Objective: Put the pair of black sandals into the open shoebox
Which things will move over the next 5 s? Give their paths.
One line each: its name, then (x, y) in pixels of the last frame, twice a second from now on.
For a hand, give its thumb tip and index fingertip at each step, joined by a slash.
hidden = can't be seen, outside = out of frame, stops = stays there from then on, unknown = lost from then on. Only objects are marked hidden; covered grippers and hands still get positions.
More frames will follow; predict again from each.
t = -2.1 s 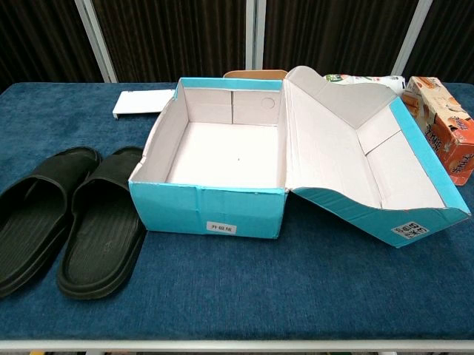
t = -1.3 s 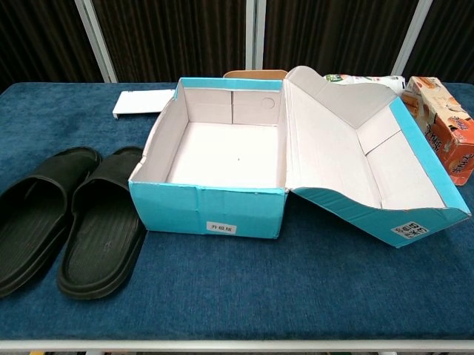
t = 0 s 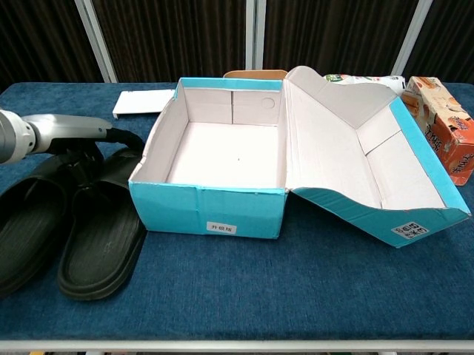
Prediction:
black sandal: (107, 221) (107, 219) (84, 146) (138, 65) (235, 79) (251, 113) (260, 135) (263, 149) stops
five-fingered robot hand: (110, 201)/(144, 153) (118, 186)/(134, 156) (72, 116)/(83, 81) (122, 39)/(121, 7) (217, 56)/(220, 21) (232, 88)/(238, 54) (241, 118)/(245, 83) (244, 141)/(248, 106) (247, 146)/(256, 94) (231, 125)/(238, 61) (157, 136)/(170, 70)

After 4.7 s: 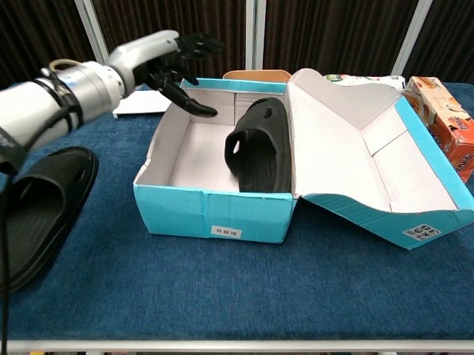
black sandal: (34, 219) (34, 219) (34, 219) (35, 222) (53, 151) (132, 71) (196, 79) (214, 112) (217, 129) (216, 135) (212, 135)
five-fingered robot hand: (217, 113)/(225, 47) (116, 151)/(134, 86) (36, 185)/(61, 124) (37, 191)/(56, 151) (42, 122)/(59, 92) (117, 51)/(127, 19) (182, 61)/(187, 21) (199, 94)/(205, 52) (203, 116)/(209, 78) (208, 133)/(212, 87) (203, 138)/(213, 80)

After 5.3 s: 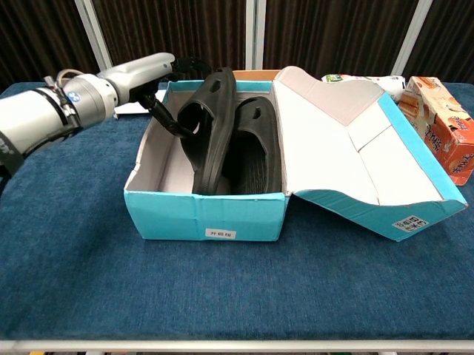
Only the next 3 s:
black sandal: (209, 134) (209, 134) (207, 136) (201, 144) stops
five-fingered robot hand: (195, 135)/(211, 72) (178, 86)/(202, 37) (216, 85)/(236, 72) (205, 108)/(221, 97) (184, 96)/(199, 82) (133, 45)/(145, 24) outside

